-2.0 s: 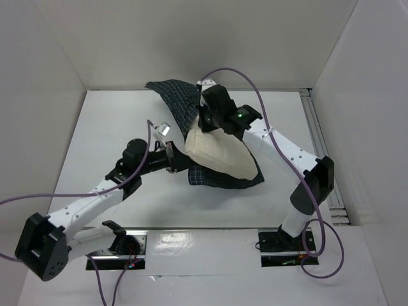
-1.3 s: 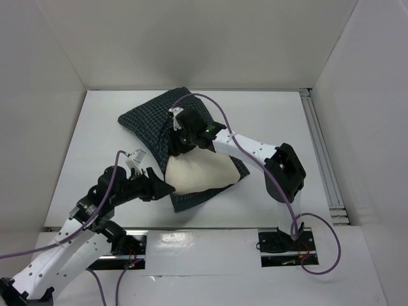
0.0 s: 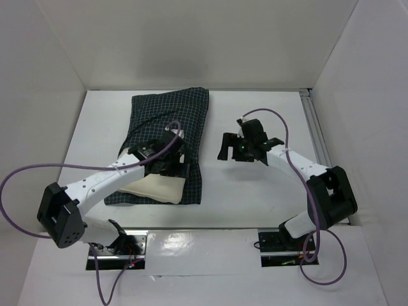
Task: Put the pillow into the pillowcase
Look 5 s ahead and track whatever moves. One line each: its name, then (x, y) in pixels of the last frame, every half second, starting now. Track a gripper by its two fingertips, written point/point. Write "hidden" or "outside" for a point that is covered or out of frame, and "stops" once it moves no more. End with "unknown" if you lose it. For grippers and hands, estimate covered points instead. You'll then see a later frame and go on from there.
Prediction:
cream pillow: (162, 147) (162, 147) (163, 143) (179, 136) (206, 131) (207, 133) (210, 134) (218, 135) (222, 136) stops
dark checked pillowcase: (163, 149) (163, 149) (165, 147) (181, 142) (207, 140) (208, 142) (212, 142) (222, 143) (225, 143) (227, 146) (226, 147)
robot's left gripper: (165, 171)/(186, 173) (169, 175)/(180, 178) (176, 166)/(176, 166) (183, 131)/(183, 131) (206, 149)/(207, 149) (189, 152)/(206, 154) (143, 159)/(160, 153) (156, 169)/(171, 164) (161, 179)/(176, 175) (182, 190)/(195, 189) (198, 185)/(198, 185)
robot's right gripper: (218, 158)/(236, 159) (206, 173)/(222, 173) (199, 177)/(199, 177) (197, 141)/(197, 141) (230, 180)/(230, 180) (216, 163)/(237, 160) (208, 165)/(208, 165) (231, 157)/(252, 155) (200, 170)/(210, 166) (216, 159)/(216, 159) (216, 162)/(216, 162)

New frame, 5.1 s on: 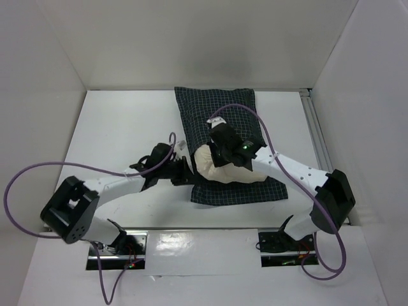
cream pillow: (222, 138) (199, 134) (169, 135) (151, 149) (152, 150) (152, 150) (155, 145) (158, 136) (155, 132) stops
dark checked pillowcase: (226, 147) (203, 145) (174, 146) (161, 157) (161, 158) (161, 158) (162, 152) (161, 145) (157, 142) (154, 139) (154, 138)
robot's left gripper: (198, 182)/(198, 182) (188, 187)/(188, 187) (187, 189)/(187, 189) (175, 183)/(189, 182) (184, 150)/(205, 150) (195, 158)/(214, 166) (200, 158)/(200, 158) (183, 127)/(183, 127) (178, 120)/(178, 120) (175, 112)/(175, 112) (173, 115)/(173, 115)
robot's right gripper: (215, 159)/(215, 159) (213, 161)/(213, 161) (193, 144)/(193, 144) (191, 174)/(191, 173) (219, 145)/(239, 145) (241, 160)/(261, 168) (243, 159)/(263, 166) (205, 156)/(217, 157) (180, 145)/(195, 147) (170, 136)/(185, 137) (187, 133)/(187, 133)

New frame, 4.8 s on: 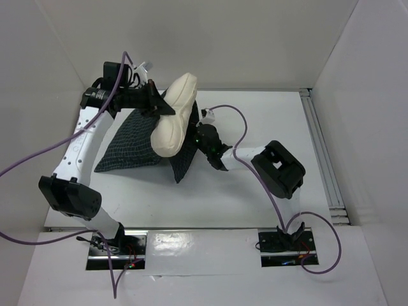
cream pillow: (153, 129) (155, 133) (162, 137) (170, 136) (199, 132) (211, 131) (194, 149) (189, 173) (183, 167) (178, 160) (175, 157)
dark checked pillowcase: (152, 138) (159, 140) (169, 145) (177, 145) (208, 133) (216, 137) (188, 153) (176, 178) (175, 170) (175, 162) (175, 159)
robot's left gripper: (174, 112)/(174, 112) (175, 123)/(175, 123) (180, 132)/(180, 132) (185, 136)/(185, 136) (191, 139)/(191, 139) (205, 138)/(205, 138) (213, 148)/(213, 148) (228, 153)/(228, 153) (221, 160)/(221, 160) (211, 161)/(211, 161) (211, 161)/(211, 161)
robot's right gripper: (178, 132)/(178, 132) (196, 134)/(196, 134) (213, 149)/(213, 149) (220, 150)/(220, 150) (245, 148)/(245, 148) (244, 148)/(244, 148) (218, 138)/(218, 138) (212, 146)/(212, 146) (234, 163)/(234, 163) (237, 161)/(237, 161) (222, 158)/(235, 160)

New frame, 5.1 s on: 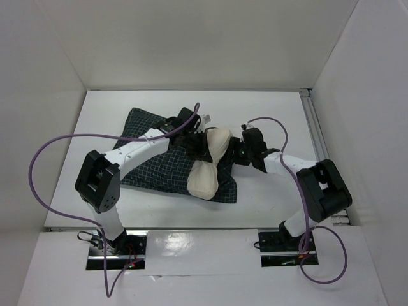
cream pillow: (175, 157) (175, 155) (177, 154) (177, 153) (184, 152) (183, 151) (172, 148) (166, 147) (164, 145) stops
dark checked pillowcase: (175, 159) (177, 156) (180, 155) (181, 152) (189, 152) (192, 152) (184, 152) (176, 150) (175, 148) (176, 146) (175, 144)
robot's left gripper: (211, 161)/(211, 161) (208, 161)/(208, 161) (210, 167)/(210, 167) (211, 168)/(211, 168) (216, 167)/(216, 167) (220, 169)/(220, 169) (216, 160)/(216, 160) (214, 157)/(214, 157) (212, 154)/(212, 154) (208, 148)/(208, 148) (206, 144)/(206, 144)
robot's right gripper: (223, 158)/(233, 160) (235, 149)/(235, 149) (237, 144)/(237, 144) (237, 135)/(237, 135) (242, 135)/(242, 135) (234, 146)/(234, 146) (241, 131)/(255, 137) (220, 163)/(232, 166) (222, 161)/(223, 161) (226, 160)/(226, 160) (215, 163)/(215, 163)

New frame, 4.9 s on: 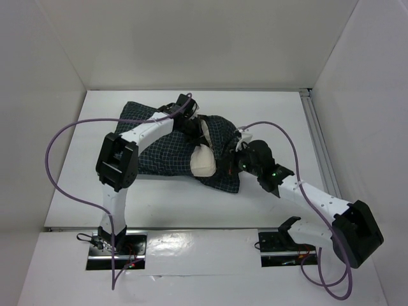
dark checked pillowcase: (177, 145) (168, 143) (166, 143) (169, 146) (170, 147) (171, 147) (179, 146) stops
robot's left gripper: (206, 145)/(206, 145) (204, 143)/(204, 143) (204, 142)/(207, 141) (199, 149)/(199, 149) (169, 147)/(179, 146) (174, 156)/(179, 156) (183, 155)/(186, 154) (176, 129)/(181, 128) (161, 145)/(166, 143) (140, 149)/(147, 146) (139, 150)/(146, 146)
robot's right gripper: (218, 162)/(218, 162) (208, 170)/(208, 170) (208, 160)/(208, 160) (215, 161)/(215, 161) (207, 144)/(225, 142) (212, 143)/(212, 143) (200, 137)/(206, 137) (211, 138)/(227, 137) (206, 152)/(206, 152) (191, 146)/(211, 143) (207, 155)/(207, 155)

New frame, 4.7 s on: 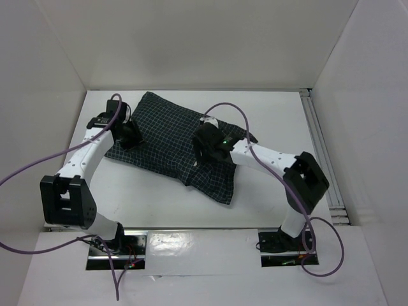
cream pillow: (168, 138) (167, 138) (167, 138) (169, 138) (183, 134) (183, 134) (183, 134) (183, 134) (183, 134) (183, 134) (181, 130)
dark checked pillowcase: (180, 145) (179, 144) (178, 144) (181, 143) (194, 138) (196, 138) (196, 138) (196, 138) (196, 138) (196, 139) (193, 132)
robot's left gripper: (140, 149)/(146, 145) (139, 151)/(145, 147) (131, 157)/(145, 148) (132, 158)/(142, 150) (155, 158)/(167, 151) (121, 169)/(134, 154) (136, 158)/(137, 156) (128, 157)/(132, 151) (126, 159)/(134, 145) (133, 151)/(133, 151) (131, 146)/(131, 146)
robot's right gripper: (199, 159)/(215, 155) (202, 149)/(202, 149) (187, 152)/(207, 148) (217, 171)/(237, 172) (229, 179)/(229, 179) (240, 167)/(255, 172) (246, 169)/(265, 177) (244, 177)/(263, 183) (242, 175)/(261, 181) (242, 176)/(260, 183) (253, 168)/(253, 168)

